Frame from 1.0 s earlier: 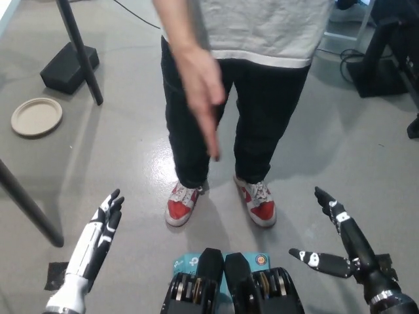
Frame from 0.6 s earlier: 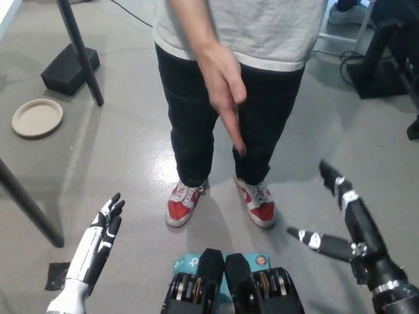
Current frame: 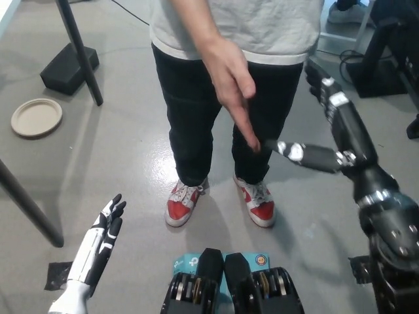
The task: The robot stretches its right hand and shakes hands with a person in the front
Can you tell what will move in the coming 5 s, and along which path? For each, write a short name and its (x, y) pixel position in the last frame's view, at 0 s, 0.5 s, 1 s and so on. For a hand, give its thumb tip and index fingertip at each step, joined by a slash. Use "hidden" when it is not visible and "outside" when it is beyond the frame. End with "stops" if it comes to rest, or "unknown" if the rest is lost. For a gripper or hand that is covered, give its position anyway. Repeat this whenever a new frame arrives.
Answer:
left robot hand: (119, 219)/(120, 195) (120, 219)/(120, 195) (120, 218)/(120, 194) (121, 216)/(121, 193) (121, 216)/(121, 192) (122, 216)/(121, 192) (122, 215)/(122, 192) (123, 214)/(123, 190) (124, 215)/(124, 192) (123, 212)/(123, 188) (124, 210)/(124, 186)
right robot hand: (266, 144)/(309, 61) (230, 124)/(262, 50) (208, 119)/(241, 60) (218, 90)/(235, 43) (228, 61)/(244, 8) (233, 72)/(246, 16) (231, 93)/(244, 53) (219, 73)/(231, 21) (229, 82)/(252, 16) (225, 84)/(235, 21) (228, 99)/(241, 67)
human hand: (250, 95)/(257, 150) (282, 90)/(271, 122) (295, 86)/(268, 116) (291, 78)/(271, 108) (310, 61)/(289, 93) (311, 64)/(291, 101) (289, 76)/(271, 107) (297, 70)/(274, 95) (330, 92)/(298, 118) (312, 80)/(287, 109) (284, 84)/(265, 111)

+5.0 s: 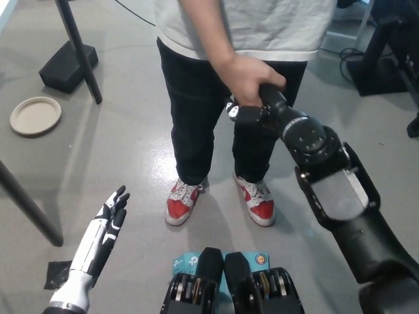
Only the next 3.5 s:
right robot hand: (228, 99)/(241, 67) (227, 90)/(242, 58) (230, 95)/(249, 56) (258, 153)/(283, 85) (321, 216)/(352, 151) (315, 240)/(344, 185) (313, 240)/(341, 184) (312, 239)/(341, 183)
human hand: (284, 84)/(265, 111) (283, 75)/(265, 104) (280, 69)/(262, 108) (209, 44)/(210, 129) (134, 69)/(132, 127) (128, 55)/(123, 81) (139, 39)/(129, 54) outside

